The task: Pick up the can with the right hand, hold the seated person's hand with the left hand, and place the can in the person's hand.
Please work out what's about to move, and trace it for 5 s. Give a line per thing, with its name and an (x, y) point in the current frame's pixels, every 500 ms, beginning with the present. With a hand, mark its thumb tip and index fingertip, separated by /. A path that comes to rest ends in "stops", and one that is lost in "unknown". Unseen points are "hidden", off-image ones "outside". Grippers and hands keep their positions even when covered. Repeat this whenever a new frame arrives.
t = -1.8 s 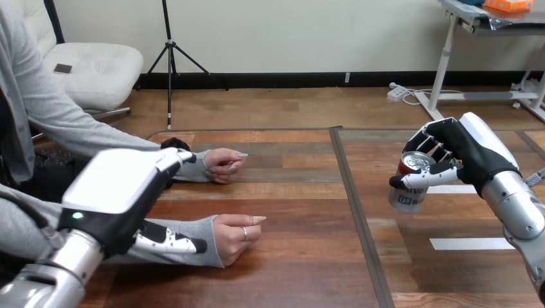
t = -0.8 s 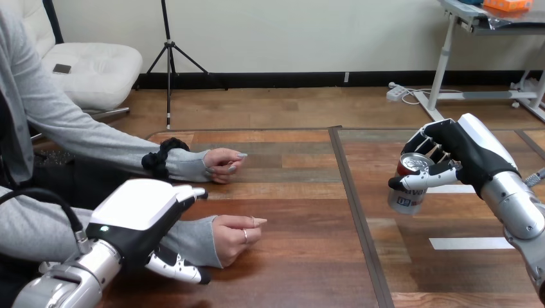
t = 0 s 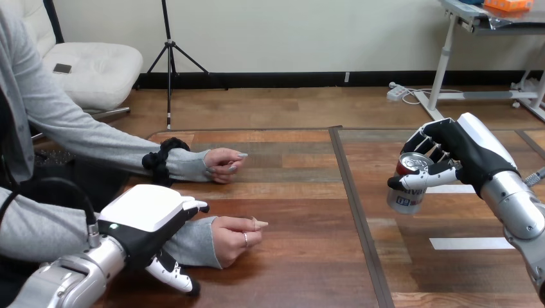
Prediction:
left robot hand: (197, 291)/(208, 208) (193, 289)/(208, 207) (186, 284)/(206, 203) (177, 280)/(194, 203) (168, 277)/(182, 204) (168, 277)/(180, 211) (168, 276)/(177, 213) (170, 275)/(179, 214) (175, 269)/(182, 214) (179, 262)/(184, 210) (183, 256)/(184, 204)
human hand on the right: (267, 224)/(259, 234) (269, 225)/(260, 236) (270, 226)/(261, 237) (270, 228)/(261, 238) (271, 229)/(261, 239) (271, 231)/(260, 241) (271, 232)/(260, 242) (272, 232)/(261, 242) (273, 234)/(262, 244) (274, 228)/(263, 238) (275, 217)/(265, 228)

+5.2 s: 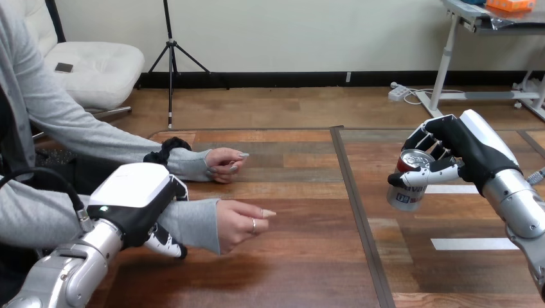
red and white beverage can: (410, 180) (409, 181) (409, 182) (409, 182) (408, 184) (408, 187) (405, 187) (398, 187) (384, 189) (370, 190) (359, 191)
left robot hand: (184, 254)/(185, 202) (187, 247)/(185, 195) (189, 239)/(185, 187) (191, 227)/(186, 175) (197, 217)/(189, 166) (205, 210)/(194, 160) (212, 207)/(200, 159) (220, 207)/(206, 160) (225, 210)/(211, 162) (230, 213)/(215, 165) (232, 216)/(218, 168)
right robot hand: (389, 179)/(401, 152) (389, 179)/(401, 153) (388, 180)/(400, 154) (387, 181)/(400, 154) (387, 183)/(399, 157) (386, 186)/(397, 160) (384, 186)/(394, 159) (377, 187)/(388, 160) (364, 189)/(374, 161) (350, 190)/(360, 162) (339, 192)/(348, 163)
human hand on the right: (275, 214)/(266, 224) (277, 204)/(268, 215) (279, 194)/(269, 205) (281, 179)/(271, 191) (285, 168)/(276, 180) (291, 162)/(281, 174) (297, 159)/(287, 172) (304, 158)/(297, 173) (305, 158)/(315, 184) (307, 159)/(333, 194) (308, 161)/(343, 203)

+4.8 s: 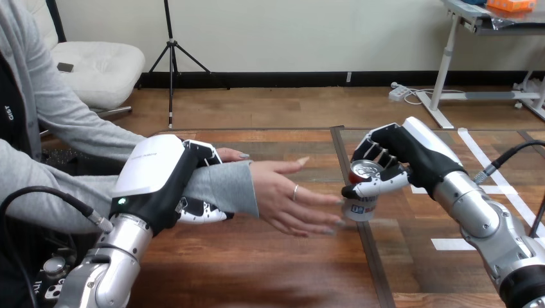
red and white beverage can: (362, 191) (353, 192) (345, 193) (335, 192) (325, 191) (315, 189) (308, 188) (301, 186) (299, 184) stops
left robot hand: (232, 214)/(218, 167) (232, 218)/(218, 170) (232, 222)/(218, 173) stops
right robot hand: (342, 191)/(352, 163) (334, 193)/(342, 163) (325, 194)/(333, 164) (315, 194)/(322, 164) (305, 194)/(312, 163) (295, 193)/(301, 161) (288, 191)/(293, 160) (282, 188)/(286, 158) (280, 186)/(283, 156) stops
human hand on the right: (308, 159)/(343, 201) (307, 164)/(343, 205) (305, 170)/(342, 210) (302, 172)/(341, 212) (298, 173)/(338, 214) (294, 174)/(335, 213) (291, 177)/(328, 205) (287, 179)/(322, 198) (286, 177)/(317, 193) stops

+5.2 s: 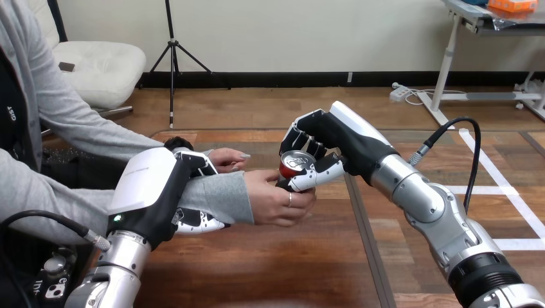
red and white beverage can: (297, 182) (297, 182) (297, 184) (298, 181) (300, 178) (301, 186) (301, 187) (302, 189) (300, 190) (298, 191) (299, 201)
left robot hand: (230, 224)/(215, 175) (229, 224)/(214, 175) (229, 225)/(214, 175) (229, 224)/(213, 175) (228, 223)/(213, 174) (229, 226)/(215, 177) (230, 228)/(215, 179) (230, 230)/(216, 180) (238, 222)/(217, 163) (247, 215)/(217, 147) (250, 203)/(220, 140)
right robot hand: (277, 185)/(281, 154) (276, 184)/(280, 154) (277, 185)/(280, 156) (273, 178)/(276, 140) (269, 171)/(272, 125) (269, 150)/(271, 113) (275, 140)/(273, 112) (281, 128)/(276, 110) (286, 117)/(277, 97) (290, 105)/(278, 83) (295, 119)/(283, 94)
human hand on the right: (284, 174)/(315, 191) (284, 173)/(314, 190) (284, 176)/(315, 193) (284, 174)/(317, 189) (284, 173)/(318, 185) (286, 179)/(320, 192) (286, 180)/(320, 195) (287, 182)/(320, 198) (285, 183)/(319, 196) (284, 185)/(318, 194) (285, 197)/(317, 211)

